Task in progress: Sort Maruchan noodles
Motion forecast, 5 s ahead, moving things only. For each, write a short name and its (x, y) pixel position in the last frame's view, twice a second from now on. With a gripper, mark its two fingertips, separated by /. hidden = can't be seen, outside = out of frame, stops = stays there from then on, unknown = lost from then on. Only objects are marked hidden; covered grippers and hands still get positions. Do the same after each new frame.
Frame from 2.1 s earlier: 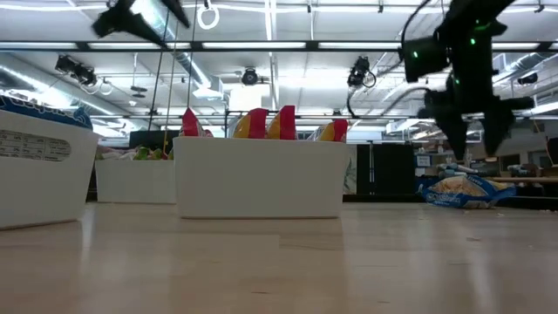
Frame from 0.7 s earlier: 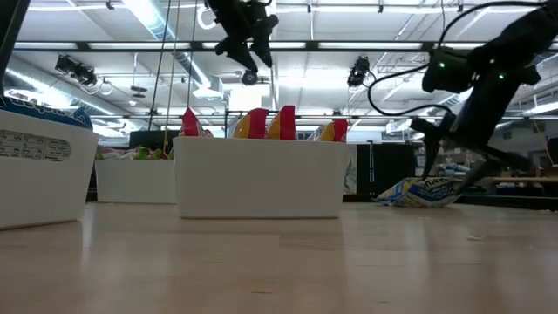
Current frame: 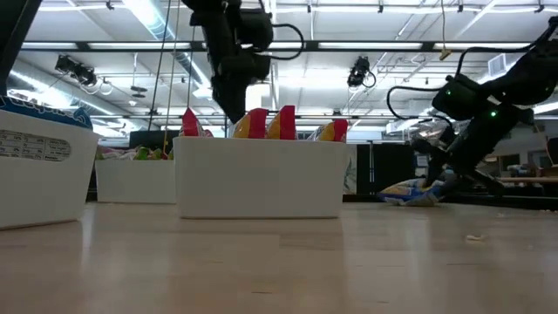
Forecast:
blue snack bag: (412, 192) (363, 121) (287, 69) (228, 50) (218, 49) (218, 46) (103, 52) (20, 75) (4, 92) hidden hidden
robot's left gripper: (238, 125)/(242, 120) (204, 96)/(206, 93) (178, 34)/(177, 25) outside (213, 8)/(213, 30) (217, 25)/(217, 26) (128, 24)/(129, 23) outside (14, 90)/(19, 89) outside (18, 96)/(26, 80)
robot's right gripper: (422, 194)/(434, 201) (366, 117)/(366, 117) (300, 62)/(300, 62) (231, 42)/(231, 43) (228, 24)/(228, 25) (225, 12)/(228, 22) outside outside outside outside outside

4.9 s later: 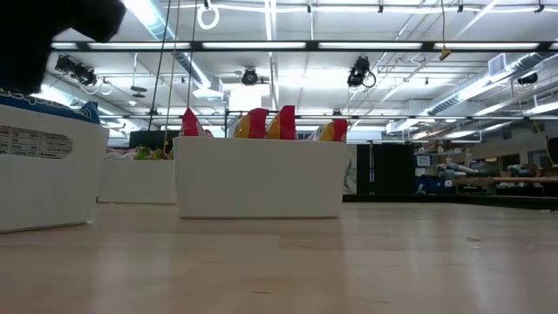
blue snack bag: hidden hidden hidden hidden hidden (89, 132) (73, 140) (70, 142) (69, 140) (72, 127) (88, 139)
blue and white snack bag: (40, 141) (43, 142) (45, 142) (48, 143) (111, 137) (160, 133) (133, 139) (129, 139) (128, 138) (131, 126) (126, 138)
blue and white snack bag: hidden hidden hidden hidden hidden (9, 145) (3, 148) (3, 148) hidden (10, 133) (22, 147)
white bin with cut-out handles: (30, 170) (31, 170) (33, 170) (35, 170) (68, 174) (93, 178) (85, 178) (84, 178) (84, 178) (85, 165) (85, 174)
plain white rectangular bin: (261, 178) (261, 178) (261, 178) (261, 178) (275, 178) (286, 179) stops
robot's left gripper: (17, 105)/(27, 95) (5, 83)/(12, 56) (29, 135)/(43, 126) (31, 141)/(33, 140) (89, 137)/(89, 137) (144, 129)/(145, 128) (127, 152)/(139, 137) (54, 143)/(52, 129) (56, 174)/(35, 175) (108, 159)/(86, 158) (106, 126)/(81, 129)
robot's right gripper: outside outside outside outside outside outside outside/(246, 4) (154, 95)/(187, 107) (137, 171)/(169, 169) (148, 162)/(176, 161) (137, 143)/(169, 146)

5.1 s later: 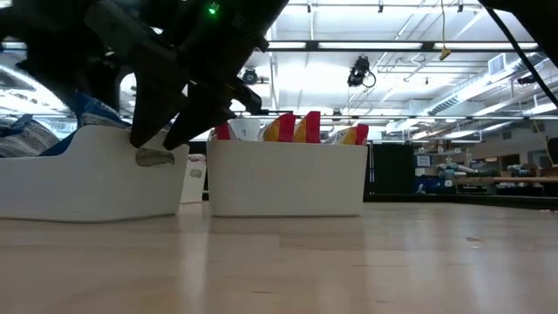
blue snack bag: (92, 143) (92, 143) (100, 147) (70, 124) (94, 117) (105, 133) (122, 142) (129, 144) (131, 148) (131, 148) (146, 153)
blue and white snack bag: (125, 142) (125, 142) (144, 145) (131, 112) (150, 105) (163, 119) (172, 127) (172, 130) (172, 130) (172, 130) (185, 134)
blue and white snack bag: (24, 150) (24, 150) (30, 151) (19, 152) (28, 151) (30, 151) (37, 152) (41, 152) (41, 152) (46, 156) (107, 126)
white bin with cut-out handles: (85, 178) (85, 178) (89, 178) (89, 178) (92, 178) (91, 178) (96, 178) (98, 178) (98, 178) (98, 178) (119, 178)
robot's left gripper: (115, 126)/(92, 126) (118, 146)/(133, 141) (138, 152)/(139, 151) (121, 108)/(121, 107) (136, 89)/(136, 89) (150, 99)/(150, 99) (151, 113)/(152, 109) (142, 100)/(147, 76) (32, 120)/(52, 113) (56, 142)/(72, 139) (124, 101)/(124, 100)
robot's right gripper: (138, 142)/(170, 146) (145, 158)/(176, 163) (161, 127)/(184, 133) outside/(263, 14) outside outside/(285, 14) (257, 4)/(281, 28) (314, 15)/(336, 34) (321, 11)/(342, 31) (339, 4)/(353, 27) (400, 20)/(403, 28)

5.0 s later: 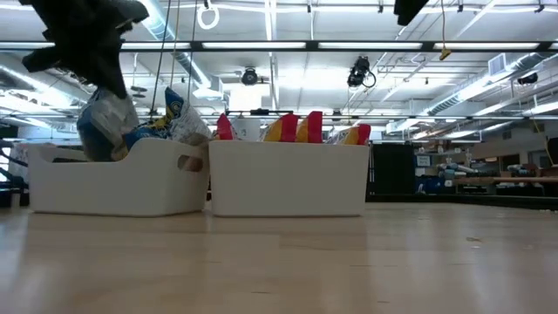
blue and white snack bag: (107, 126) (105, 151) (84, 158) (80, 160) (80, 160) (77, 160) (70, 156) stops
blue snack bag: hidden hidden hidden hidden hidden hidden hidden (413, 2) (392, 2) hidden hidden
white bin with cut-out handles: (119, 178) (131, 178) (127, 178) (126, 178) (126, 178) (124, 178) (119, 178) stops
robot's left gripper: (124, 101)/(124, 100) (123, 124)/(124, 124) (66, 145)/(72, 151) (94, 109)/(108, 103) (83, 124)/(104, 125) (41, 160)/(59, 156) (114, 52)/(119, 24) outside outside outside outside
robot's right gripper: (400, 20)/(403, 28) (485, 48)/(478, 52) outside outside outside outside outside outside outside outside outside

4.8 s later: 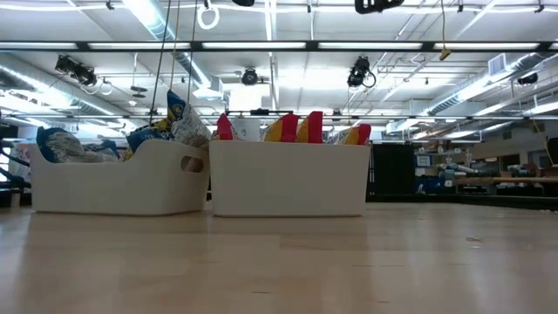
blue snack bag: (148, 154) (148, 154) (148, 154) (148, 154) (148, 154) (148, 155) (164, 156) (170, 158) (174, 160) stops
blue and white snack bag: (187, 134) (187, 134) (187, 134) (187, 134) (187, 134) (187, 134) (198, 136) (204, 137) (209, 139) (214, 141) (214, 141)
blue and white snack bag: (70, 156) (70, 156) (70, 156) (70, 156) (70, 156) (70, 156) (80, 157) (96, 160) (113, 162) (129, 164) (129, 164)
blue snack bag: hidden hidden hidden (273, 26) (140, 60) (91, 100) (110, 131) (126, 140) (137, 144) (145, 147) (143, 148)
white bin with cut-out handles: (119, 178) (119, 178) (119, 178) (119, 178) (119, 178) (119, 178) (132, 179) (146, 179) (161, 180) (173, 180) (173, 180)
plain white rectangular bin: (289, 179) (289, 179) (289, 179) (289, 179) (289, 179) (289, 179) (301, 179) stops
robot's left gripper: outside outside outside outside/(290, 2) (134, 66)/(135, 65) (132, 107)/(135, 106) (135, 162)/(139, 161) (160, 136)/(170, 134) (154, 149)/(154, 149) (176, 138)/(176, 138) (171, 134)/(180, 131)

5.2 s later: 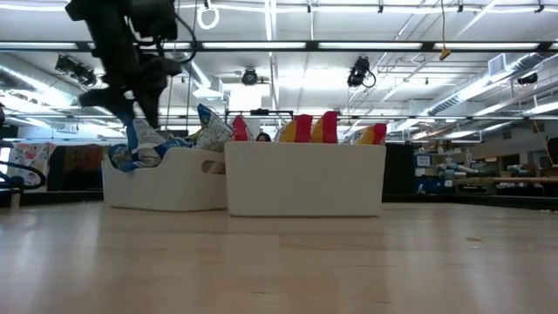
blue snack bag: (178, 160) (183, 160) (183, 160) (184, 160) (184, 160) (186, 162) (178, 160) (138, 156) (96, 154) stops
blue and white snack bag: (214, 141) (218, 140) (218, 141) (219, 141) (219, 141) (219, 142) (215, 140) (184, 134) (148, 132) stops
blue and white snack bag: (129, 164) (131, 166) (134, 166) (137, 166) (138, 166) (152, 167) (138, 166) (71, 160) (17, 155) stops
blue snack bag: (144, 147) (141, 158) (144, 156) (148, 155) (147, 159) (157, 161) (147, 160) (93, 152) (48, 145) stops
white bin with cut-out handles: (173, 180) (175, 180) (178, 180) (180, 180) (180, 180) (188, 180) (179, 180) (126, 178) (80, 177) stops
plain white rectangular bin: (305, 179) (308, 179) (308, 179) (308, 179) (308, 179) (309, 179) (316, 179) (323, 179) stops
robot's left gripper: (142, 135)/(157, 129) (114, 167)/(136, 160) (132, 156)/(152, 146) (138, 142)/(162, 133) (134, 167)/(156, 163) (163, 142)/(164, 142) (164, 160)/(165, 160) (89, 135)/(89, 136) (51, 129)/(59, 133) (125, 80)/(149, 71) (101, 101)/(128, 99)

